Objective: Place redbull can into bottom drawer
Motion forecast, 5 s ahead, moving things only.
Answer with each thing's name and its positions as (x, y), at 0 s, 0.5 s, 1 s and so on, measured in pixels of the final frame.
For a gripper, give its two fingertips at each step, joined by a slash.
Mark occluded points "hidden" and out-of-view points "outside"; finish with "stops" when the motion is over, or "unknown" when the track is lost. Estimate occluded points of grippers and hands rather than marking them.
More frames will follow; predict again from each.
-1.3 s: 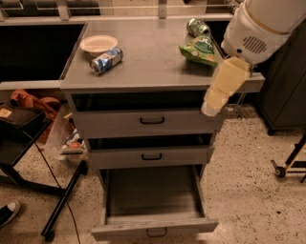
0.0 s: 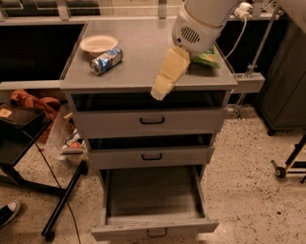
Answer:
robot gripper with yellow fingers: (157, 97)/(184, 51) (132, 90)/(175, 54) (113, 78)/(167, 55) (102, 68)/(161, 55) (100, 66)/(161, 56) (94, 64)/(156, 56) (86, 58)/(145, 56) (84, 55)/(142, 58) (82, 51)/(138, 60) (79, 52)/(134, 61) (76, 53)/(129, 62)

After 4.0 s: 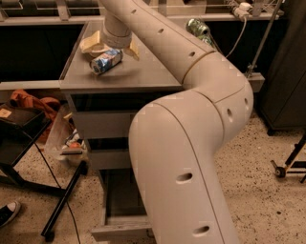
blue and silver Red Bull can: (107, 61) (107, 61) (107, 61) (105, 61) (99, 62) (103, 62) (109, 59) (118, 53) (129, 43) (136, 45) (138, 85)
robot gripper with yellow fingers: (82, 51)/(138, 60) (79, 52)/(134, 61) (76, 53)/(129, 62) (78, 57)/(125, 64) (85, 62)/(114, 63) (92, 59)/(114, 60) (100, 56)/(119, 56) (109, 50)/(129, 51) (120, 38)/(140, 42) (127, 38)/(149, 43) (130, 83)/(149, 84)

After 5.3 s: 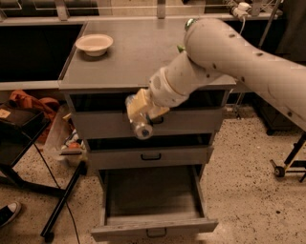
blue and silver Red Bull can: (139, 117) (140, 121) (145, 136) (152, 161) (159, 192) (157, 199) (154, 204) (155, 203) (155, 199) (155, 196) (155, 194)
robot gripper with yellow fingers: (132, 119)/(148, 116) (132, 122)/(149, 119) (137, 136)/(153, 133) (145, 159)/(160, 158) (152, 189)/(166, 189) (152, 196)/(166, 198) (150, 201)/(162, 206) (150, 200)/(162, 205) (151, 195)/(162, 201) (152, 192)/(162, 198) (153, 190)/(162, 196)

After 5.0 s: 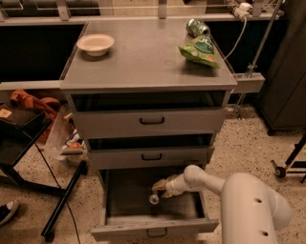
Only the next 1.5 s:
blue and silver Red Bull can: (155, 194) (155, 197) (154, 199) (154, 201)
robot gripper with yellow fingers: (153, 190)/(162, 196) (150, 188)/(166, 199) (147, 186)/(169, 202) (145, 185)/(172, 204)

